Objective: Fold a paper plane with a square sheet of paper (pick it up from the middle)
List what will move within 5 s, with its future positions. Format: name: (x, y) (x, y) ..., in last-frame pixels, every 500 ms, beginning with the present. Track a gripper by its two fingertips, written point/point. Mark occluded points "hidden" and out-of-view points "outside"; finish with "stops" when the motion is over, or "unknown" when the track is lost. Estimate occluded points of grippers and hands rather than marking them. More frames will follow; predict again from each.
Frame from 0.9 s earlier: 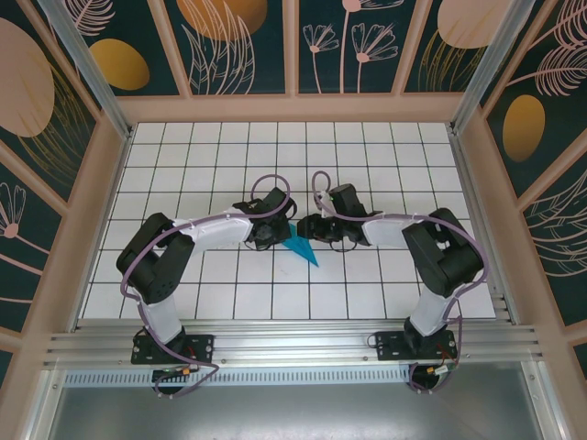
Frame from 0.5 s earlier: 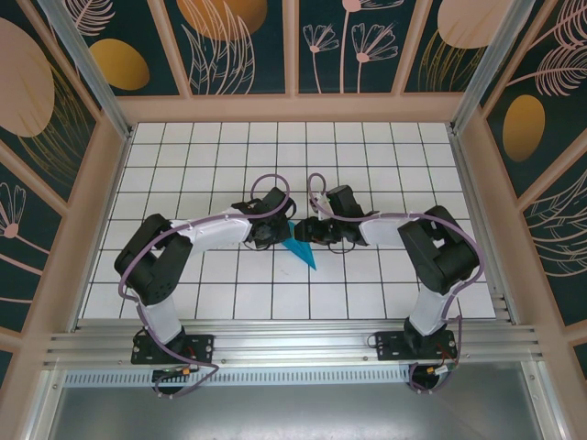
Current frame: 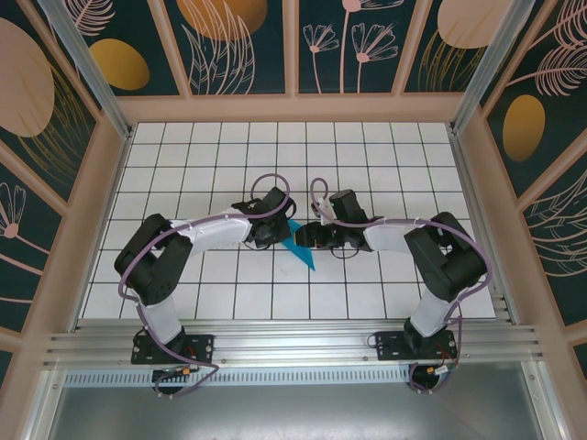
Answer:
blue folded paper plane: (295, 241) (296, 241) (298, 239) (301, 232) (308, 216) stops
robot's left gripper: (278, 235)/(279, 235) (278, 235)/(280, 234) (278, 235)/(280, 234) (277, 227)/(286, 224) (255, 218)/(272, 211) (246, 221)/(262, 214) (247, 220)/(263, 212) (247, 219)/(262, 212) (245, 217)/(261, 210) (244, 213)/(260, 206) (226, 209)/(245, 199)
robot's right gripper: (295, 240)/(305, 241) (294, 244)/(304, 244) (295, 246)/(302, 245) (300, 241)/(301, 241) (310, 219)/(311, 219) (310, 222)/(314, 222) (308, 223)/(315, 223) (307, 222)/(315, 222) (307, 223)/(315, 223) (306, 222)/(315, 223) (302, 206)/(318, 208)

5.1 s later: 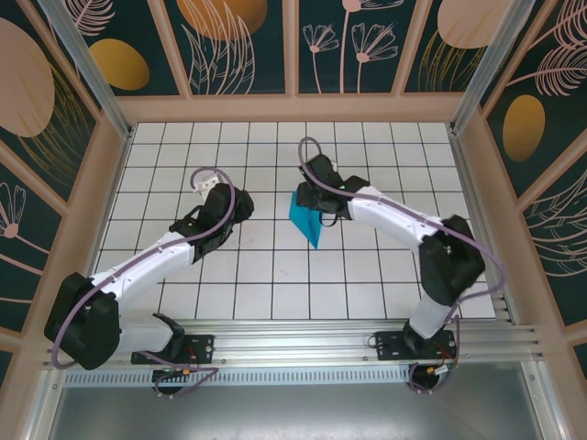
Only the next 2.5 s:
robot's left gripper: (223, 207)/(243, 198) (162, 193)/(192, 174) (157, 198)/(190, 189) (150, 187)/(184, 179) (156, 205)/(188, 198) (152, 206)/(184, 199)
robot's right gripper: (304, 196)/(322, 199) (399, 186)/(420, 196) (397, 201)/(418, 205) (396, 198)/(426, 202) stops

